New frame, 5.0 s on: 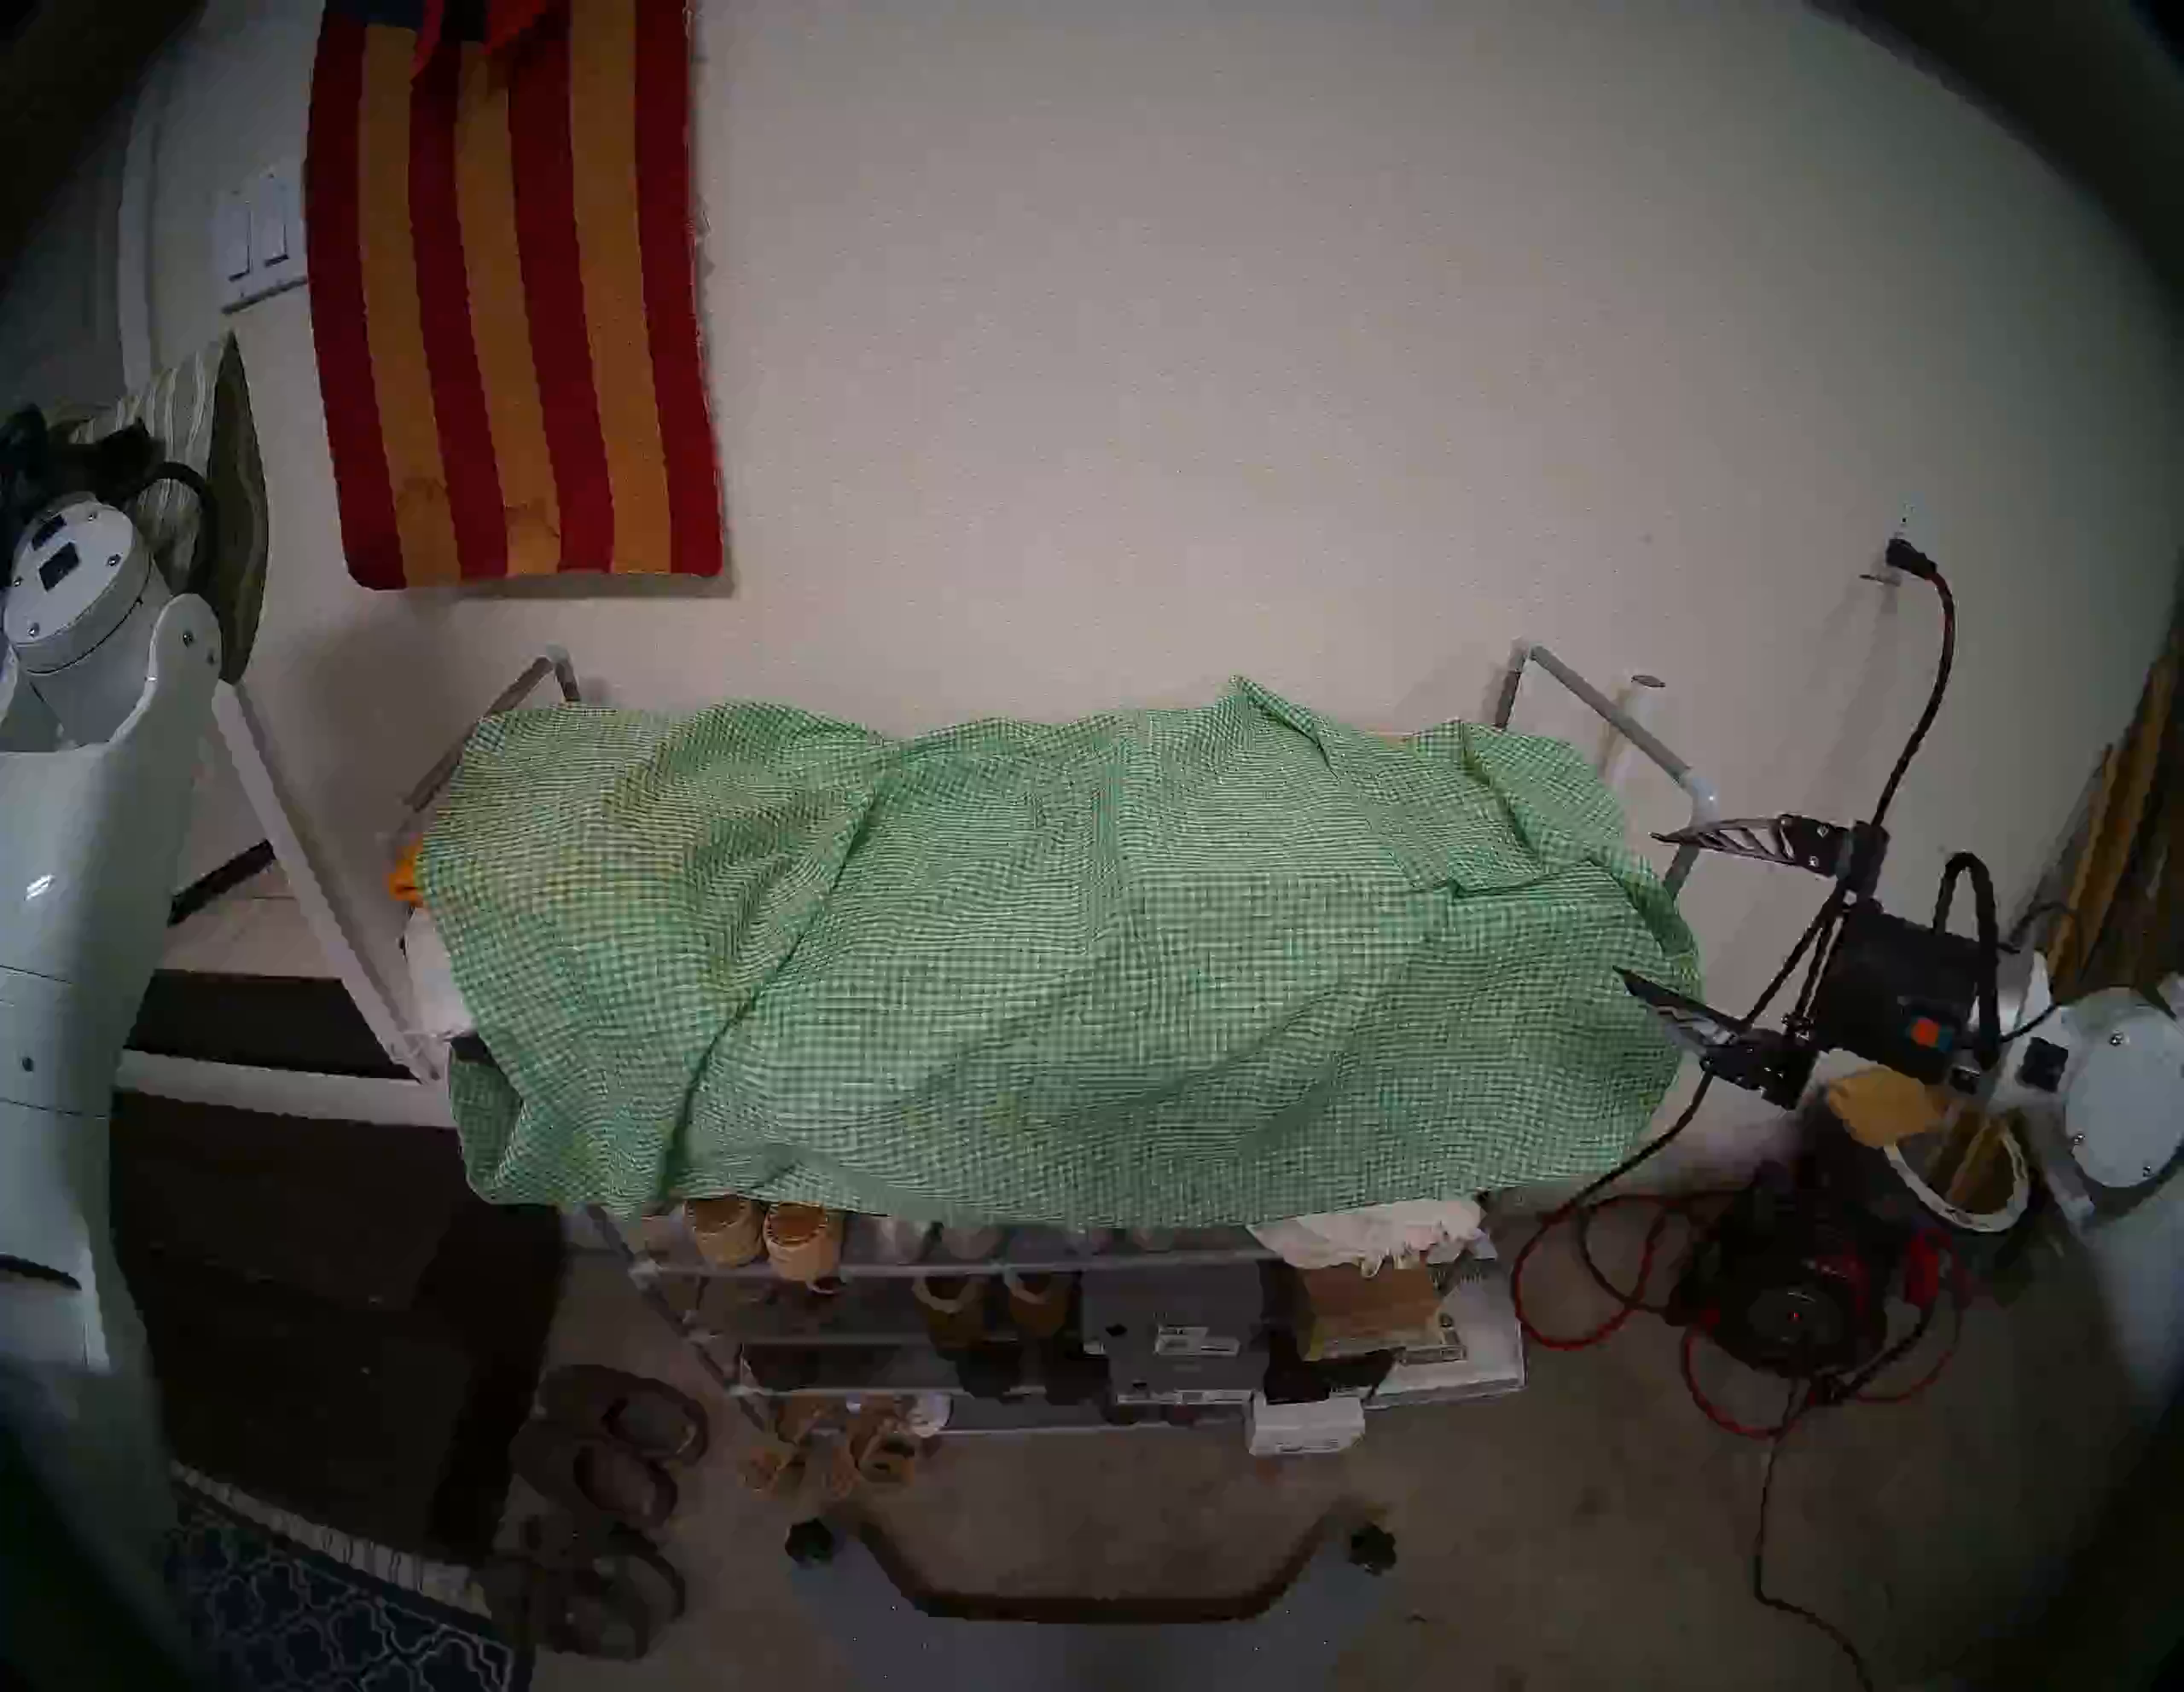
robot's right gripper: (1668, 836)/(1624, 967) (1620, 812)/(1571, 933) (1620, 805)/(1574, 924) (1645, 762)/(1595, 882) (1601, 790)/(1557, 907) (1589, 755)/(1547, 873) (1589, 796)/(1580, 821) (1595, 770)/(1577, 820) (1585, 797)/(1583, 801) (1474, 925)/(1473, 930) (1475, 1143)/(1476, 1149)

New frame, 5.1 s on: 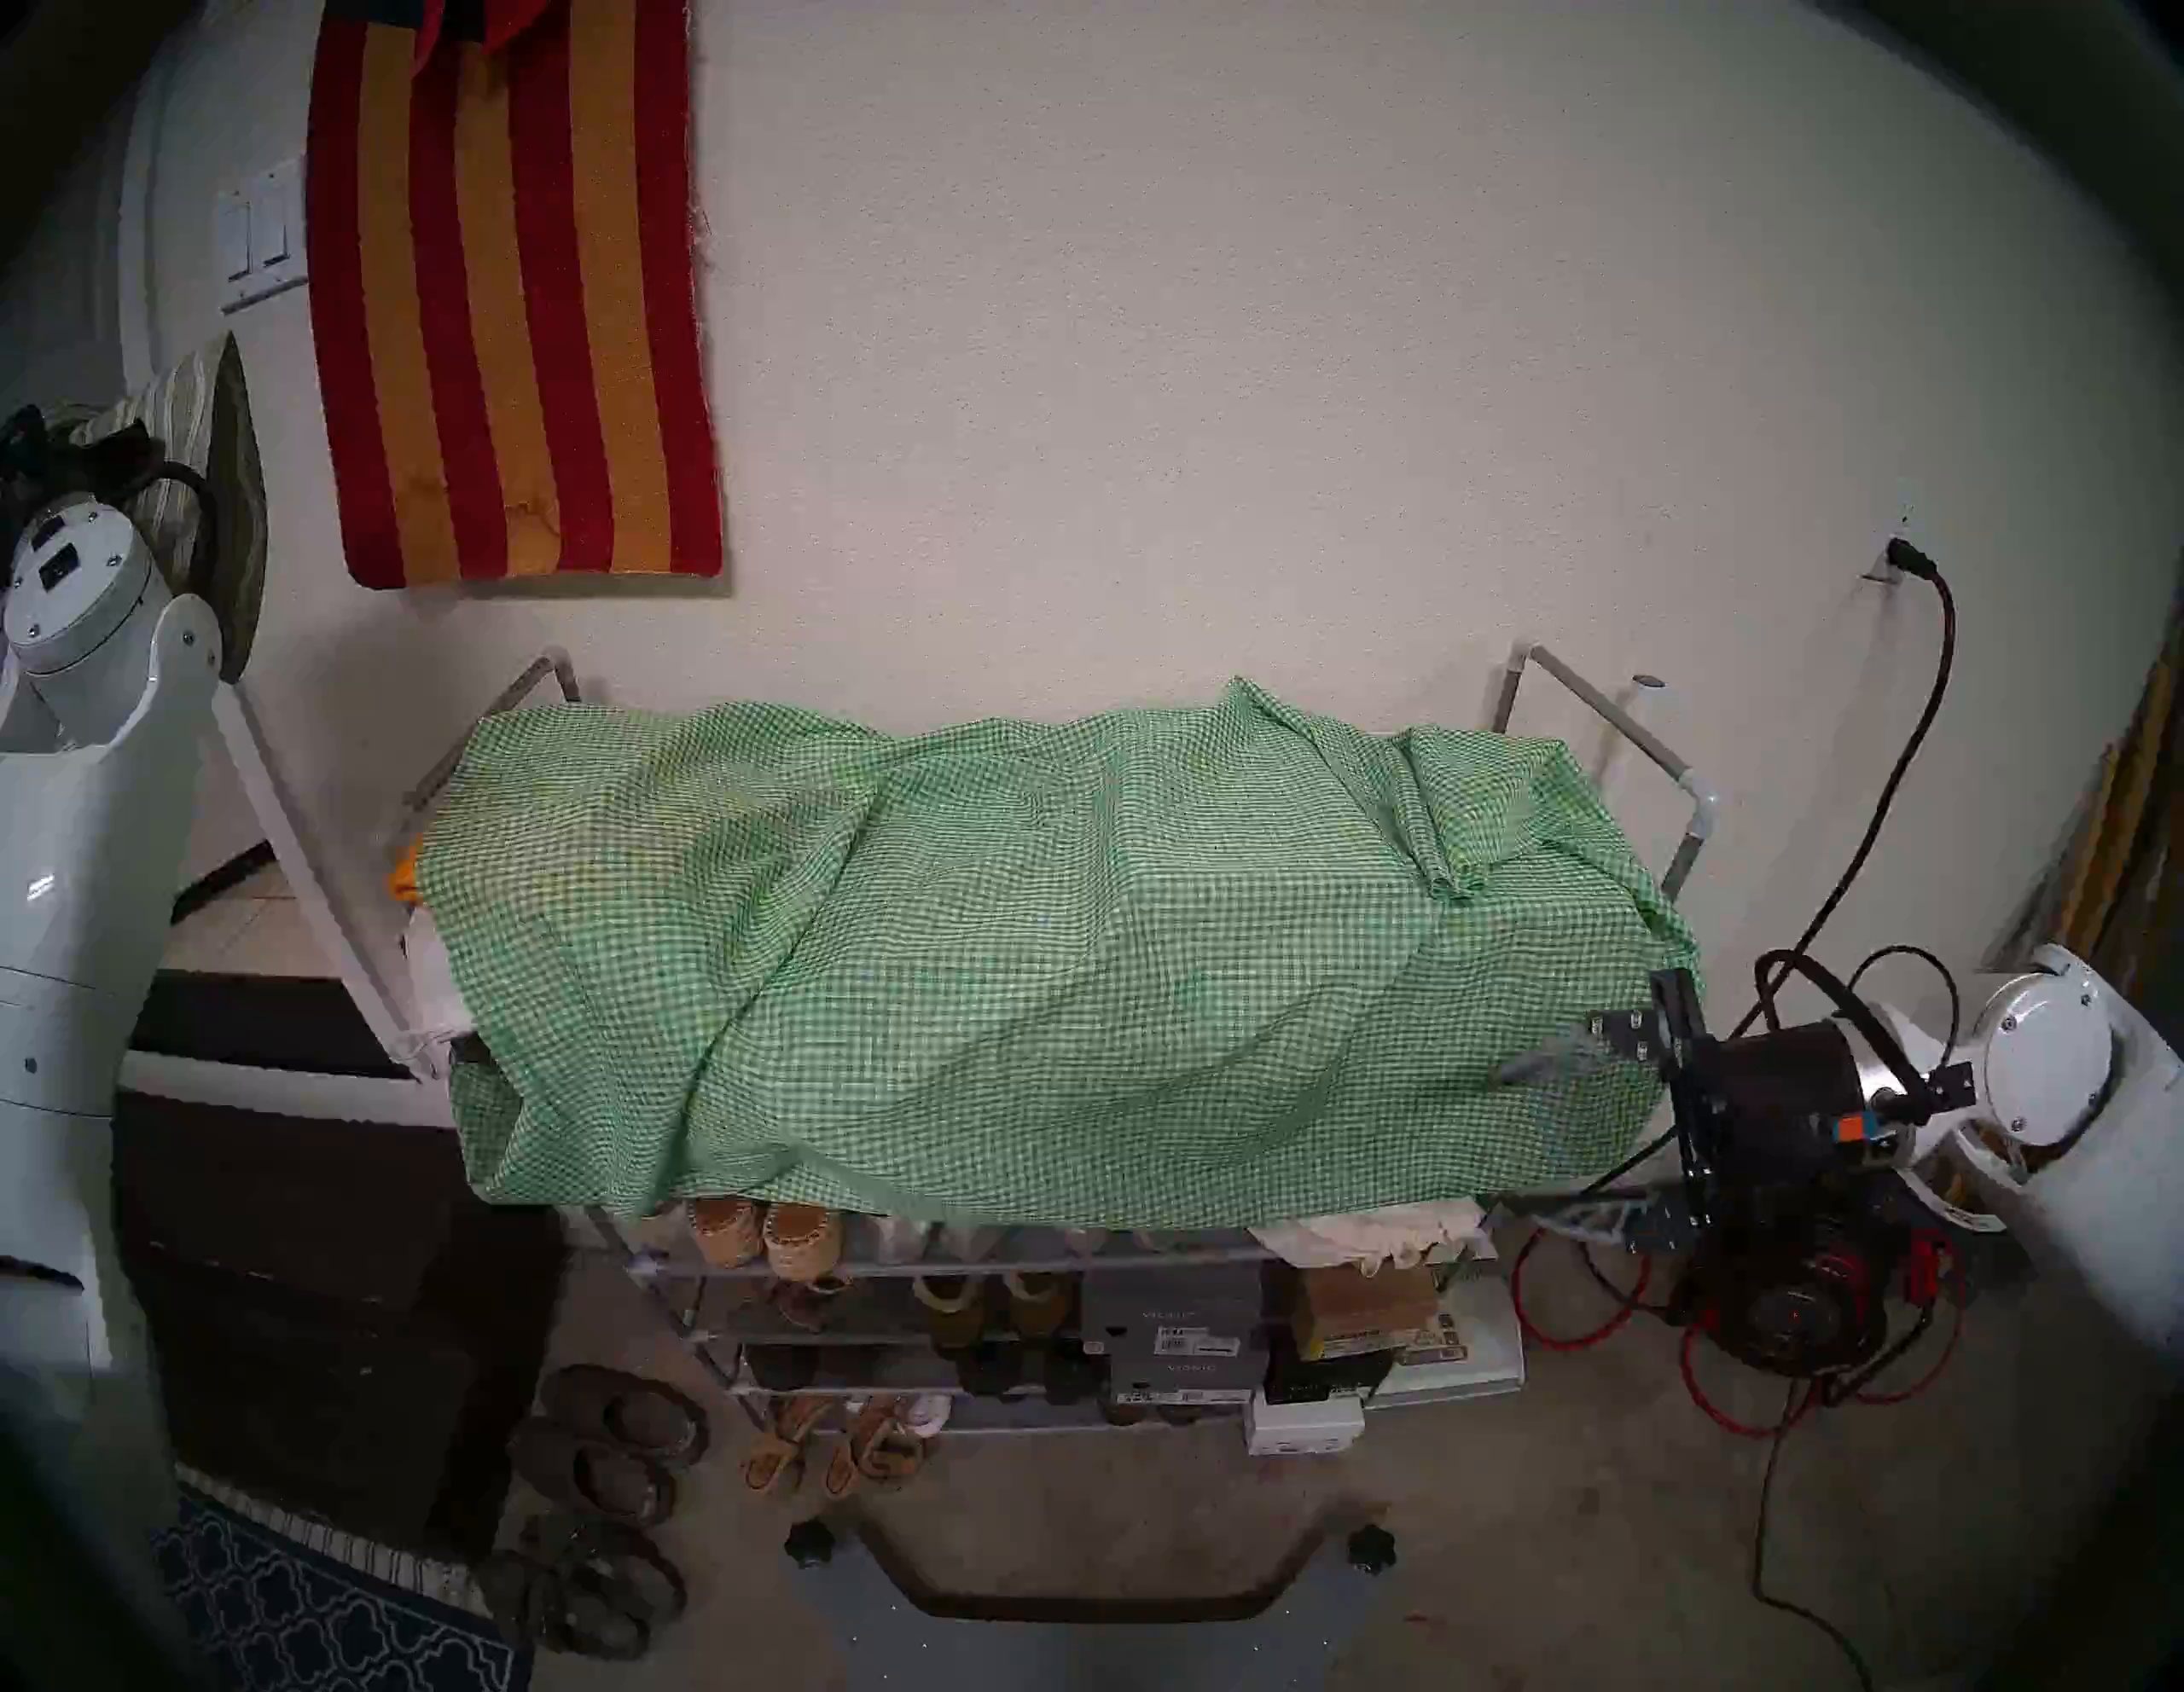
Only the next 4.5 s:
robot's right gripper: (1493, 1130)/(1493, 1135) (1638, 849)/(1605, 1005) (1658, 821)/(1606, 958) (1595, 782)/(1538, 910) (1591, 733)/(1541, 863) (1568, 775)/(1543, 903) (1544, 779)/(1523, 909) (1507, 767)/(1490, 897) (1486, 776)/(1473, 901) (1466, 812)/(1462, 881)

